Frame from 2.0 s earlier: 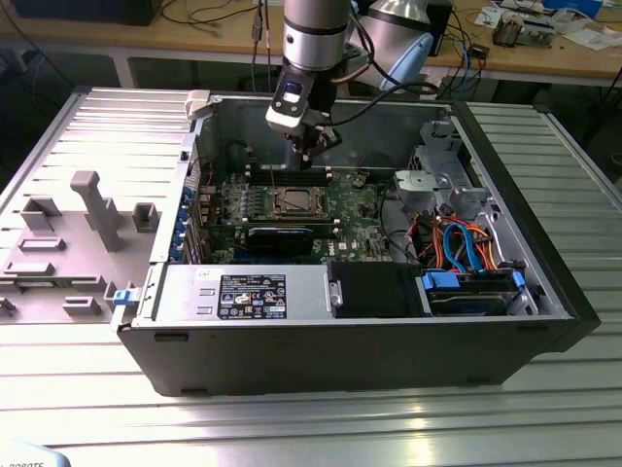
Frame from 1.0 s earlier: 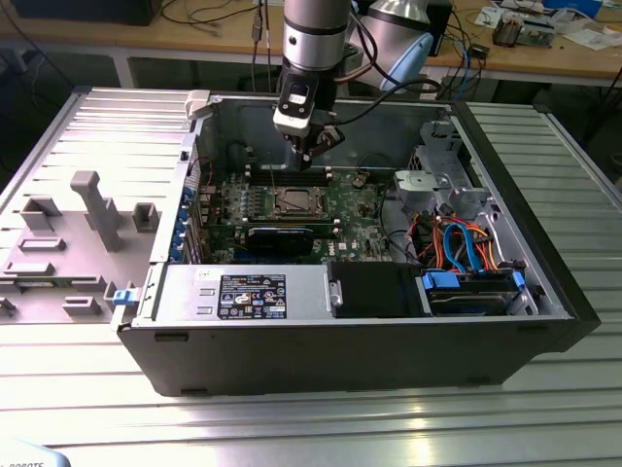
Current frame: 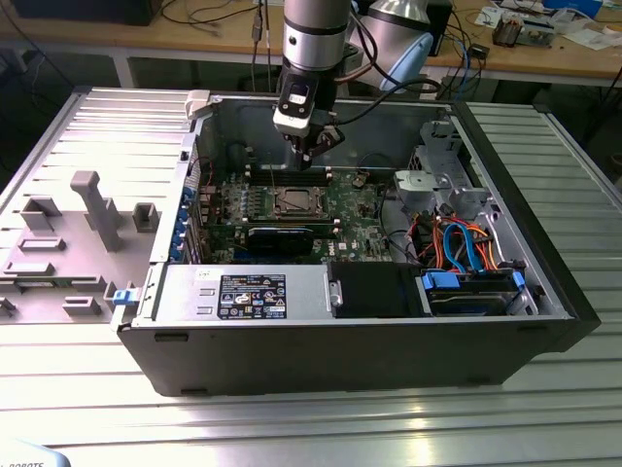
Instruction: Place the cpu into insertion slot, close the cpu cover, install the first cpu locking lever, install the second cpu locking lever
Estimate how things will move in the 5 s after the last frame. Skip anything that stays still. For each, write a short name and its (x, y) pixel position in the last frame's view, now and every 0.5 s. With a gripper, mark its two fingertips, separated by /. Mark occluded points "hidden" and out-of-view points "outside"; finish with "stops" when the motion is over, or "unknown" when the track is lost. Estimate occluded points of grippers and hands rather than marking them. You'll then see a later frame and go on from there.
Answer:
gripper: (303, 168)/(302, 167) (303, 168)/(302, 168) (302, 168)/(302, 168) (302, 170)/(302, 169) (302, 171)/(302, 171) (303, 172)/(302, 172) (302, 173)/(302, 173) (302, 174)/(302, 174) (302, 175)/(301, 175) (300, 175)/(300, 175) (293, 175)/(292, 175)

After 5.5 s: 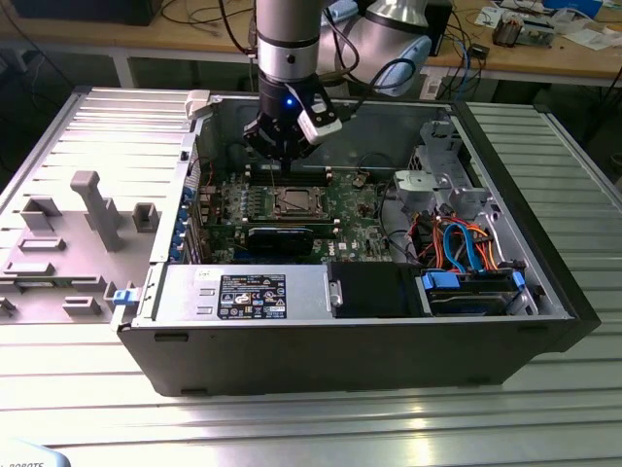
gripper: (285, 175)/(285, 175) (281, 175)/(281, 175) (273, 175)/(273, 175) (265, 175)/(264, 175) (263, 175)/(263, 175) (264, 172)/(263, 172) (264, 171)/(263, 171) (264, 169)/(263, 169) (263, 167)/(263, 167) stops

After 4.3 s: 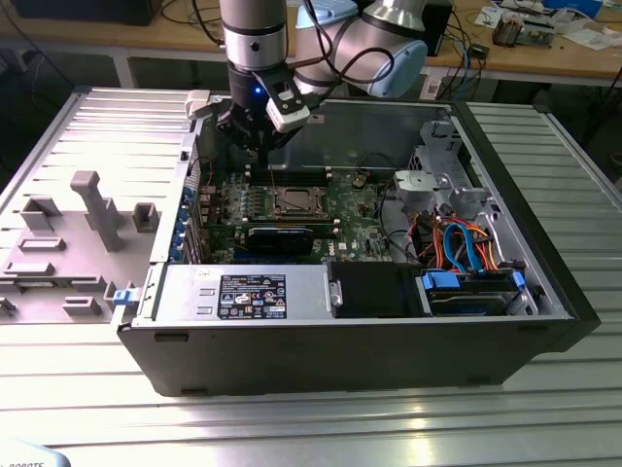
thin metal CPU locking lever: (272, 170) (272, 170) (273, 170) (273, 170) (273, 170) (274, 170) (282, 173) (293, 177) stops
gripper: (263, 166)/(263, 166) (264, 164)/(263, 164) (267, 164)/(266, 164) (267, 164)/(266, 164) (267, 164)/(266, 164) (268, 164)/(268, 164) (271, 164)/(271, 164) (274, 165)/(274, 165) (279, 166)/(279, 166) (283, 166)/(283, 166) (285, 168)/(285, 168)

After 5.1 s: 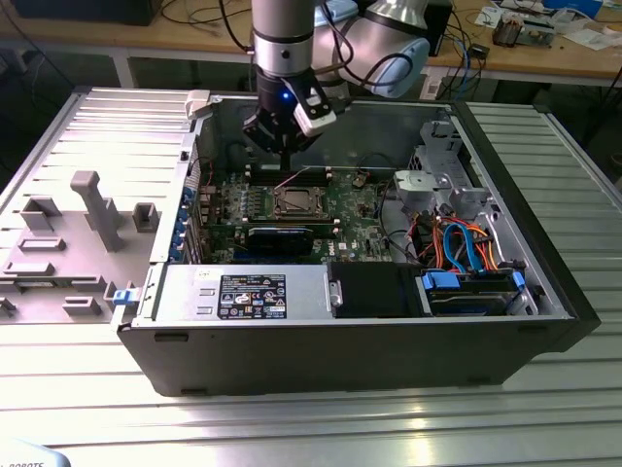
gripper: (285, 168)/(285, 168) (287, 169)/(287, 169) (289, 171)/(289, 171) (290, 172)/(290, 172) (292, 173)/(292, 173) (294, 172)/(294, 172) (295, 172)/(295, 172) (298, 174)/(298, 174) (302, 176)/(302, 176) stops

